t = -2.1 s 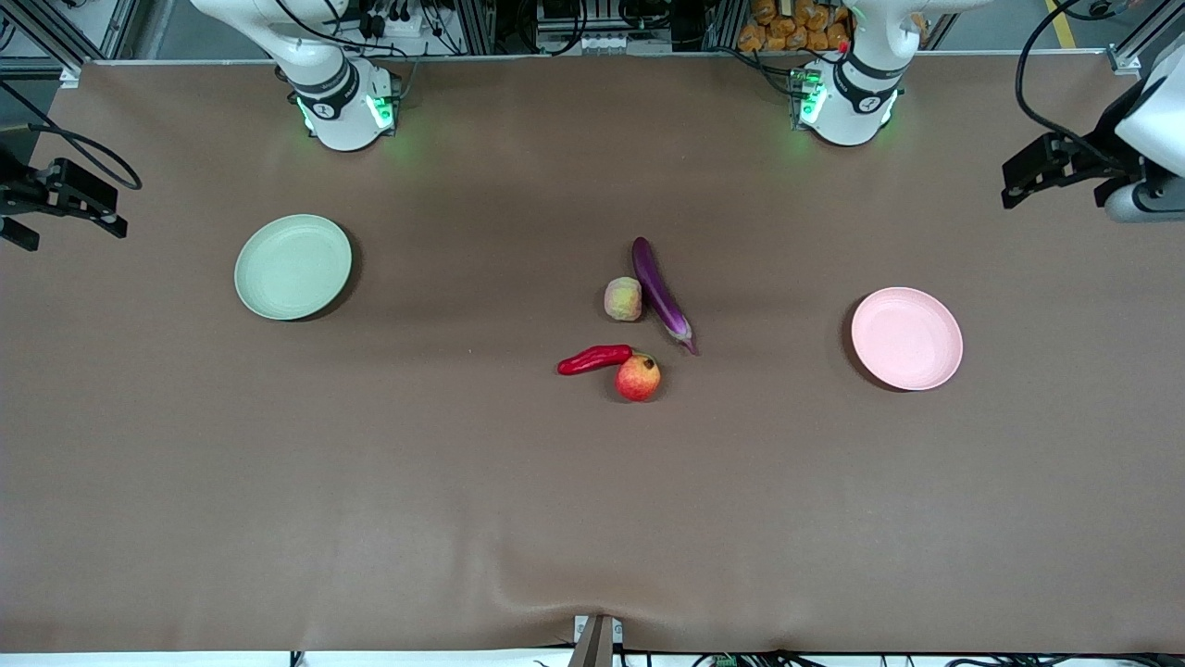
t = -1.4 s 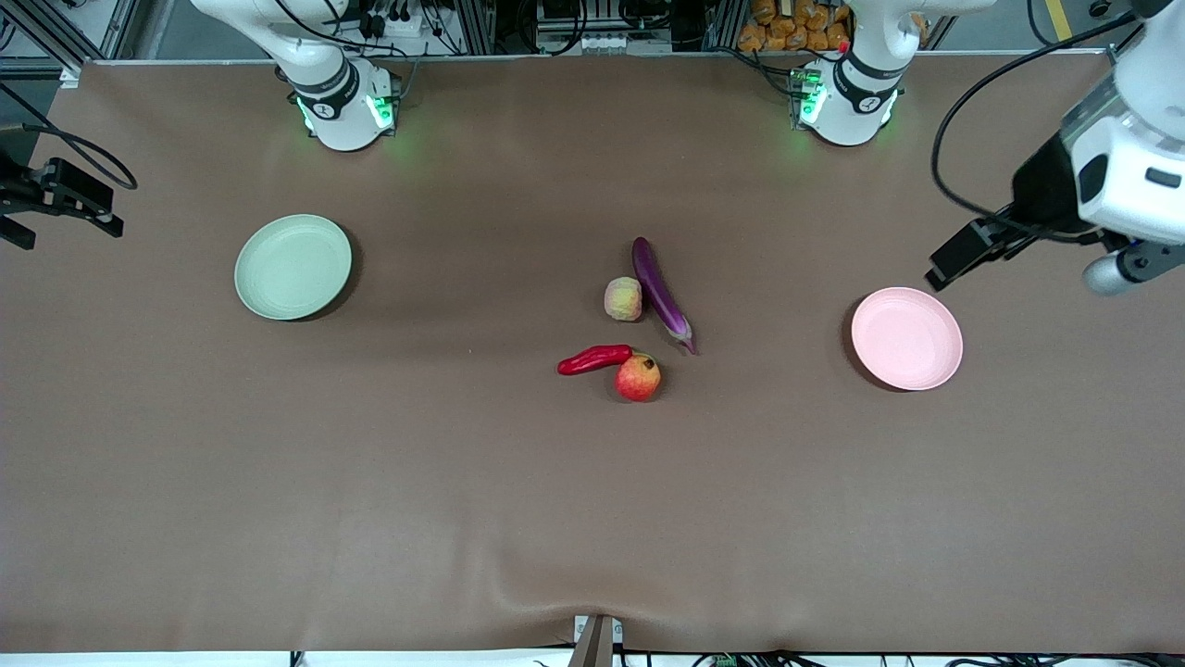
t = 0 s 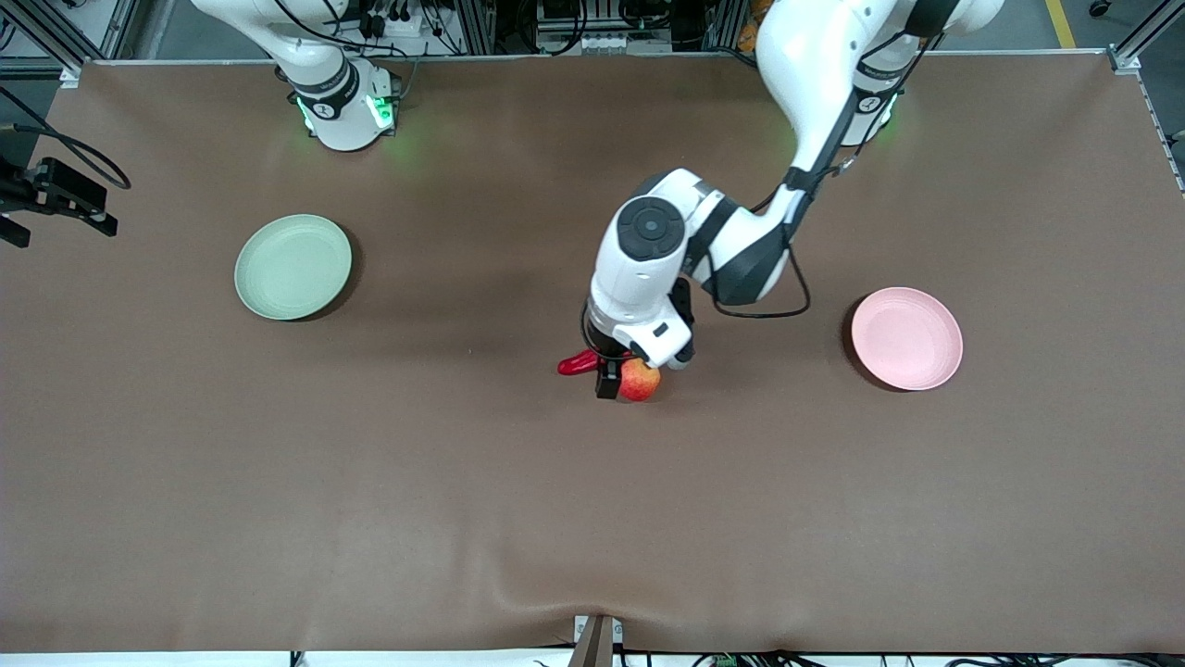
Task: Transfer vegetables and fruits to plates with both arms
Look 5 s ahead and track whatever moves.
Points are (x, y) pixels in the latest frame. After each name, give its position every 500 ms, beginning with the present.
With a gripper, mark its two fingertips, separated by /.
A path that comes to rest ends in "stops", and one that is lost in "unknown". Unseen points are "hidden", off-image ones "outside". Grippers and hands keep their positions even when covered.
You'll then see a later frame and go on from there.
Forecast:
red chili pepper: (596, 358) (596, 358) (596, 358) (596, 361) (583, 367) (646, 378) (766, 394) (869, 389) (882, 367) (902, 338) (904, 326)
red pomegranate: (639, 378) (639, 378) (639, 378) (639, 379) (640, 401) (624, 395) (597, 362) (600, 390) (614, 379) (615, 385) (618, 389)
robot's left gripper: (603, 389)/(604, 337) (592, 387)/(591, 339) (591, 382)/(591, 337) (595, 379)/(595, 342) (588, 375)/(588, 357) (605, 364)/(603, 343) (779, 405)/(775, 382) (881, 401)/(881, 379) (889, 377)/(891, 357) (910, 350)/(914, 332) (909, 335)/(915, 314)
robot's right gripper: (33, 241)/(114, 230) (33, 240)/(114, 230) (33, 240)/(114, 230) (32, 241)/(112, 231) (29, 241)/(109, 231) (27, 242)/(107, 232) (60, 262)/(135, 252) (170, 296)/(235, 276) (319, 325)/(377, 313) (499, 371)/(547, 386) (555, 403)/(592, 428)

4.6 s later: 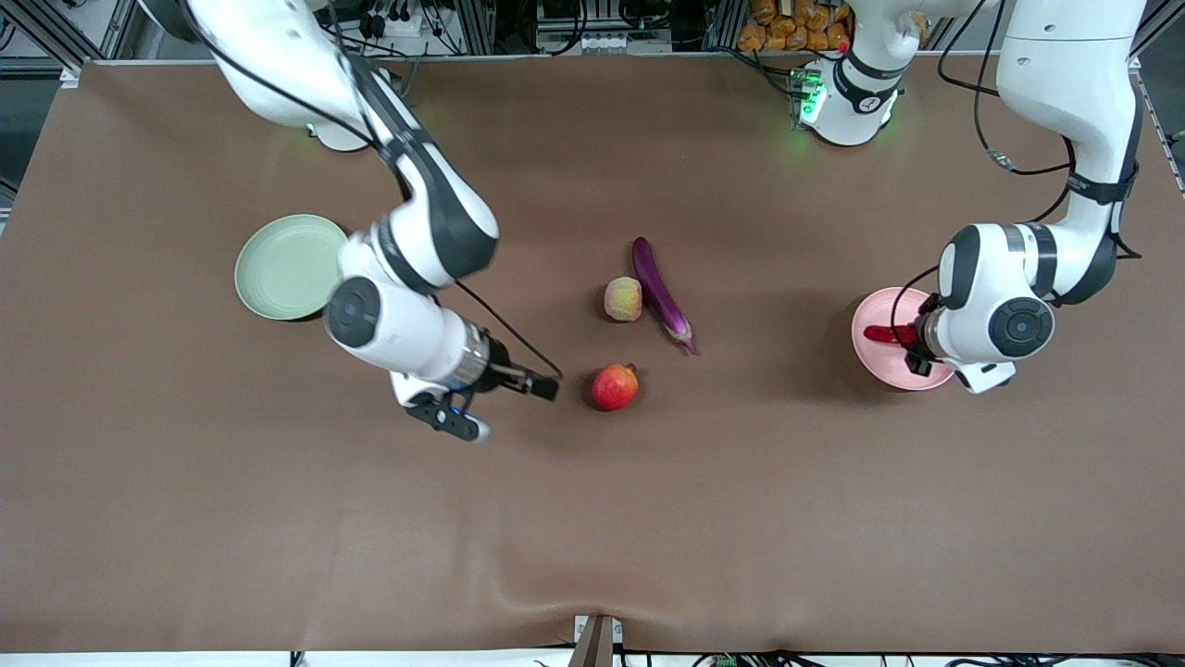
red pomegranate: (615, 385) (618, 389) (617, 385) (617, 383) (617, 383) (610, 388) (561, 391) (440, 375) (341, 327) (274, 277) (270, 267)
purple eggplant: (661, 293) (661, 293) (661, 293) (661, 293) (661, 293) (661, 293) (661, 293) (661, 293) (661, 293) (660, 294) (645, 311)
yellowish peach: (624, 298) (624, 298) (624, 298) (624, 298) (624, 298) (624, 298) (624, 298) (624, 298) (624, 298) (623, 299) (605, 313)
robot's left gripper: (908, 346)/(913, 328) (909, 338)/(916, 314) (915, 385)/(930, 334) (840, 418)/(853, 367) (795, 423)/(812, 373) (767, 420)/(796, 375) (743, 410)/(780, 373) (685, 380)/(715, 338) (655, 345)/(681, 307) (654, 338)/(678, 302) (667, 334)/(678, 318)
robot's right gripper: (508, 377)/(554, 394) (559, 404)/(595, 429) (587, 383)/(616, 418) (587, 370)/(617, 404) (601, 367)/(630, 401) (610, 368)/(635, 396) (569, 380)/(597, 407) (422, 366)/(463, 378) (313, 300)/(357, 299) (255, 273)/(293, 263) (255, 265)/(288, 255)

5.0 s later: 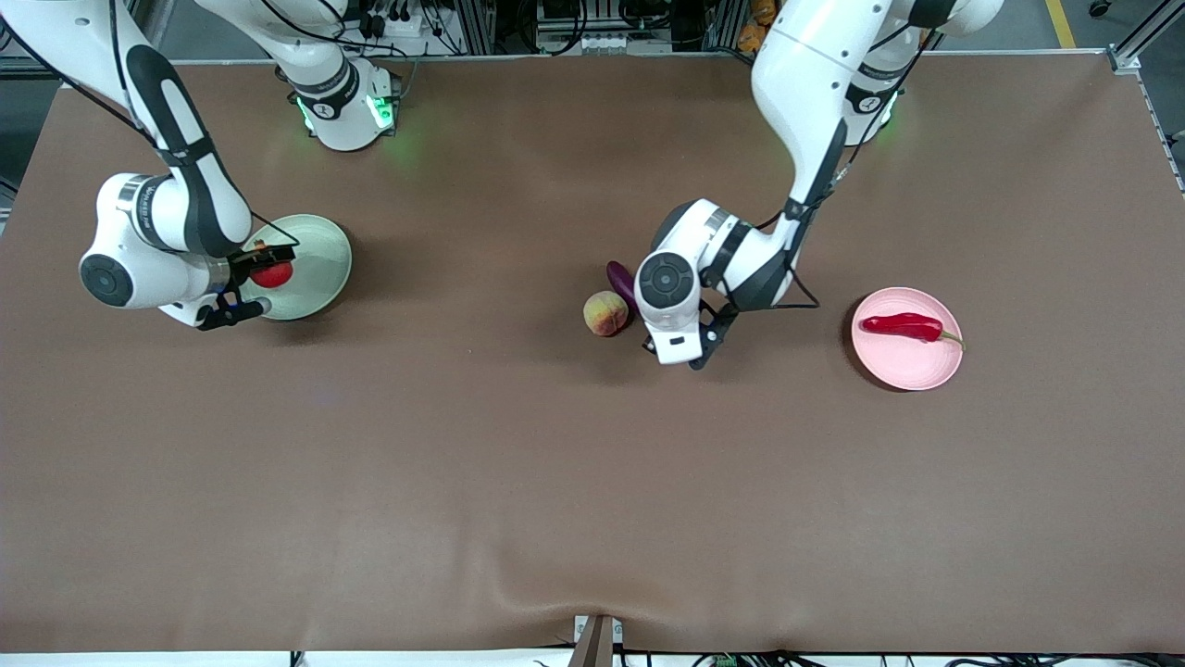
red pomegranate: (270, 267) (260, 269) hidden hidden (273, 295) (281, 296) (279, 296) hidden hidden hidden (280, 296)
purple eggplant: (644, 311) (725, 311) (821, 320) (897, 330) (902, 340) stops
yellowish peach: (605, 313) (609, 313) (609, 313) (609, 313) (609, 313) (609, 313) (610, 313) (561, 312) (467, 310) (373, 308) (345, 279)
robot's left gripper: (667, 334)/(677, 318) (750, 348)/(761, 332) (902, 361)/(913, 344) (922, 356)/(931, 340) (932, 362)/(938, 345) (926, 372)/(937, 337) (931, 382)/(946, 335) (968, 391)/(1000, 343) (987, 370)/(1040, 334) (1015, 287)/(1087, 281) (992, 219)/(1072, 225)
robot's right gripper: (255, 265)/(289, 255) (245, 268)/(277, 257) (254, 273)/(291, 259) (349, 277)/(398, 275) (512, 269)/(558, 290) (579, 277)/(607, 315) (584, 289)/(607, 328) (599, 292)/(617, 321) (529, 295)/(554, 319) (353, 304)/(391, 309) (310, 263)/(346, 262)

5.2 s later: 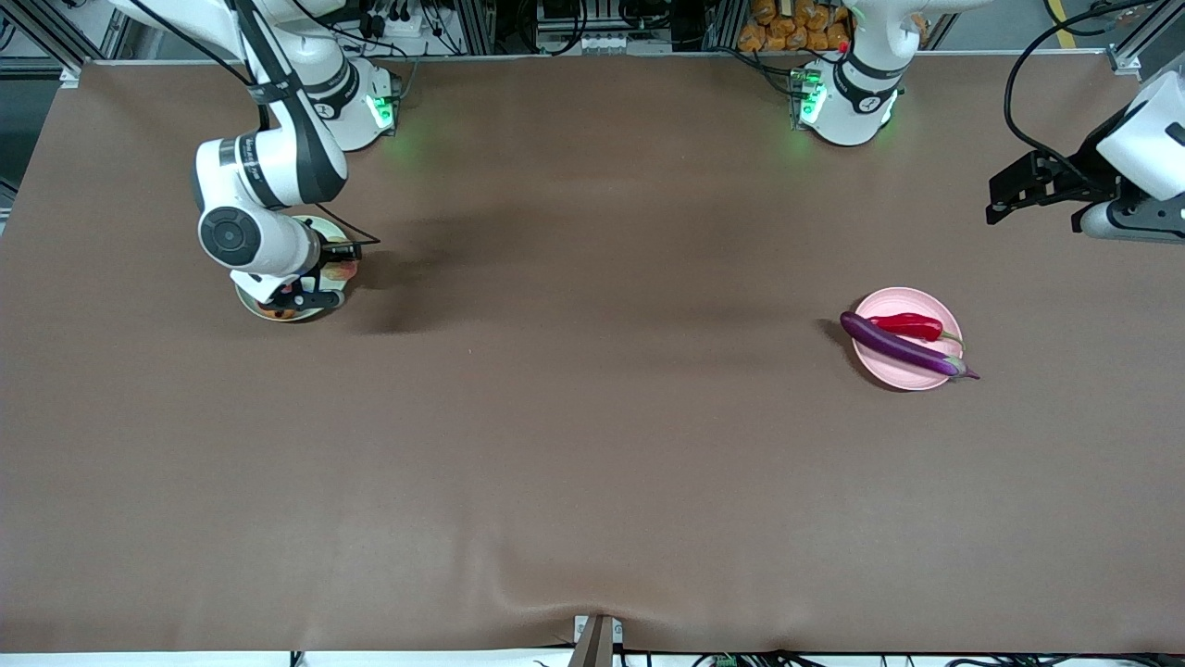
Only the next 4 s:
robot's left gripper: (990, 219)/(1069, 225) (991, 221)/(1069, 227) (988, 243)/(1065, 249) (995, 244)/(1074, 249) (1001, 230)/(1081, 235) stops
robot's right gripper: (314, 257)/(350, 255) (302, 267)/(337, 265) (287, 270)/(335, 267) (267, 324)/(326, 319) (196, 372)/(268, 360) (117, 251)/(195, 248) (163, 215)/(237, 218) (108, 235)/(186, 235) (75, 245)/(154, 245)

